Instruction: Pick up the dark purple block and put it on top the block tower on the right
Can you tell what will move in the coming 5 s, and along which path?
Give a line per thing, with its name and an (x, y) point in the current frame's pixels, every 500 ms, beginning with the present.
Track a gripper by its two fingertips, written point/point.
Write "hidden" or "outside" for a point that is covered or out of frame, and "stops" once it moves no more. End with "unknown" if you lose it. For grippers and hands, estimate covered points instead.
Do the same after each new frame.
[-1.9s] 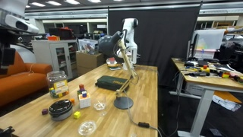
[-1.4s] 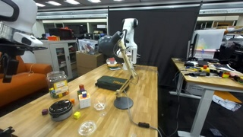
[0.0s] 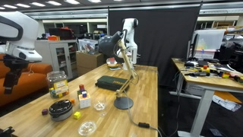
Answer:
dark purple block: (45, 112) (45, 112) (45, 112) (45, 112) (45, 112) (45, 112) (45, 112) (45, 112) (45, 112) (44, 105) (40, 90)
gripper: (10, 93)/(15, 85) (13, 92)/(18, 84) (18, 106)/(27, 96) (20, 107)/(29, 98) (24, 113)/(33, 104) (35, 115)/(41, 107) (40, 115)/(45, 107) (43, 114)/(48, 107) (43, 114)/(46, 111) (44, 109)/(45, 107) (40, 89)/(41, 87)

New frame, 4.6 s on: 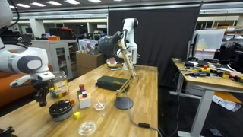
dark purple block: (43, 104) (39, 86) (47, 85) (55, 85) (62, 85) (69, 85) (76, 85) (80, 85) (81, 86) (81, 86) (83, 88)
gripper: (43, 106)/(44, 103) (39, 87)/(41, 85) (39, 89)/(41, 87) (57, 86)/(58, 85) (70, 84)/(71, 83) (70, 84)/(71, 83) (78, 87)/(78, 86) (82, 91)/(82, 89) stops

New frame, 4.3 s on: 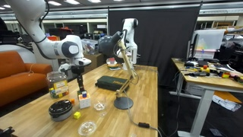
dark purple block: (81, 86) (82, 87) (83, 89) (84, 90) stops

